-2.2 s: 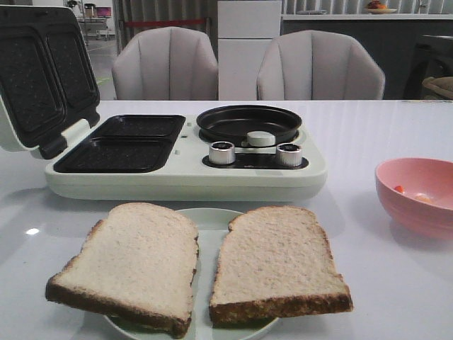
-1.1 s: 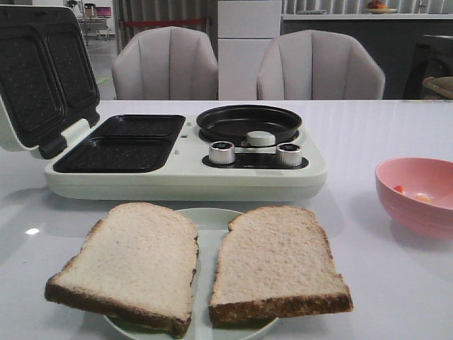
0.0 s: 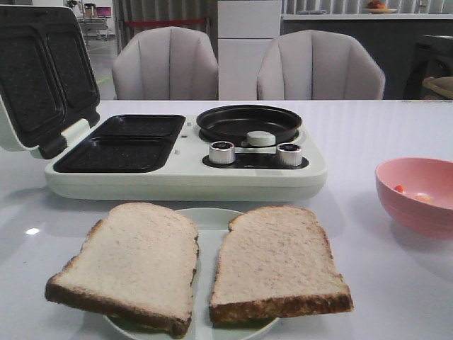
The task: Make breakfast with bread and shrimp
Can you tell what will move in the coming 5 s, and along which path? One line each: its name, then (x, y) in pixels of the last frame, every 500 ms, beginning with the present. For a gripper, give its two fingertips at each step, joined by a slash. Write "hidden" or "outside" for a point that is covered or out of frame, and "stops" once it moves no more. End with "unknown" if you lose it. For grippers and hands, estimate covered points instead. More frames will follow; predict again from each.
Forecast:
pale bread slice: (129, 268) (129, 268) (129, 268) (129, 268) (129, 268) (129, 268) (129, 264) (121, 186) (110, 65) (123, 77) (137, 89)
robot's left gripper: outside outside outside outside (41, 242)/(8, 339) (85, 258)/(55, 338) (82, 277)/(71, 308) (65, 197)/(60, 224) (29, 16)/(33, 43) (79, 23)/(82, 40) (112, 70)/(114, 82)

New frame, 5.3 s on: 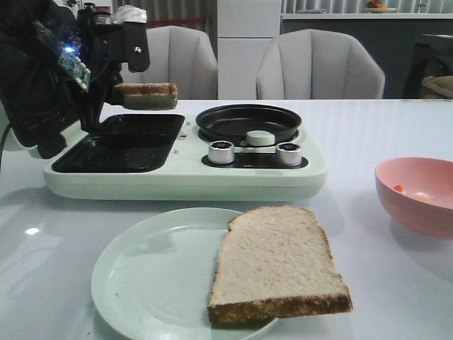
pale bread slice: (144, 96) (144, 103) (145, 111) (145, 118) stops
brown bread slice: (277, 265) (277, 265) (277, 265) (277, 265) (277, 265) (277, 265) (277, 265) (277, 265) (277, 265) (278, 263) (280, 206)
robot's left gripper: (116, 88)/(117, 100) (117, 103)/(118, 126) (115, 73)/(116, 108) (100, 24)/(112, 64) outside/(58, 9) outside outside outside outside stops
robot's right gripper: outside outside outside outside outside outside outside outside (353, 222)/(405, 246) (297, 254)/(344, 275) (289, 264)/(321, 279)

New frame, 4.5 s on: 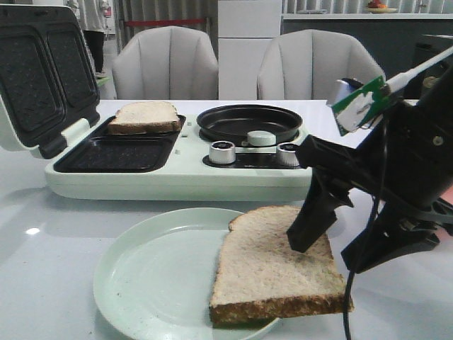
brown bread slice: (277, 265) (280, 208) (282, 151) (233, 64) (114, 70) (105, 119) (114, 137) (118, 140) stops
robot's right gripper: (298, 253)/(346, 274) (288, 264)/(322, 280) (293, 202)/(314, 213) (259, 12)/(277, 33) (109, 34)/(127, 49) (106, 110)/(131, 126) (130, 96)/(157, 109) (244, 30)/(275, 34) outside outside outside

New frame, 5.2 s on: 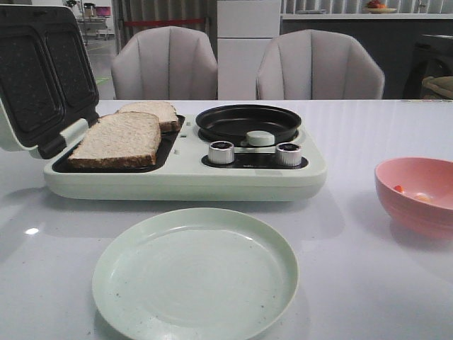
sandwich maker lid: (42, 79) (42, 79) (42, 79) (63, 81) (83, 82) (117, 124) (120, 128) stops
robot's left gripper: outside outside outside outside (27, 37)/(34, 33) (64, 20)/(72, 15) (140, 83)/(149, 82) outside outside outside outside

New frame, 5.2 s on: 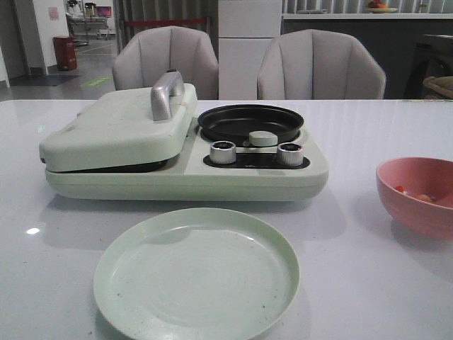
pink bowl: (426, 197) (424, 195) (418, 171) (390, 48) (302, 27) (252, 27) (268, 11) (269, 48) (266, 47) (261, 29) (263, 19)
pale shrimp: (413, 196) (411, 195) (403, 173) (367, 61) (282, 50) (234, 57) (260, 42) (261, 80) (255, 79) (250, 65) (241, 86)
orange shrimp: hidden hidden hidden (392, 68) (306, 57) (258, 62) (277, 44) (276, 82) (271, 80) (267, 65) (266, 85)
robot's right gripper: outside outside outside (437, 32)/outside outside (275, 0)/outside outside (278, 11)/outside (279, 4)/outside (258, 7)/outside outside

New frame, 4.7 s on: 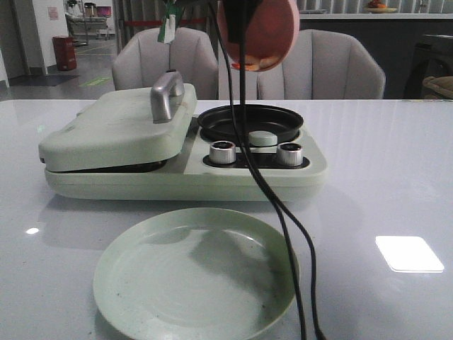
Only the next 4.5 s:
pink bowl: (258, 28) (266, 15) (275, 2) (329, 76) (384, 150) (415, 200) stops
pale shrimp: (247, 64) (238, 97) (229, 130) stops
orange shrimp: (265, 64) (266, 97) (268, 131) stops

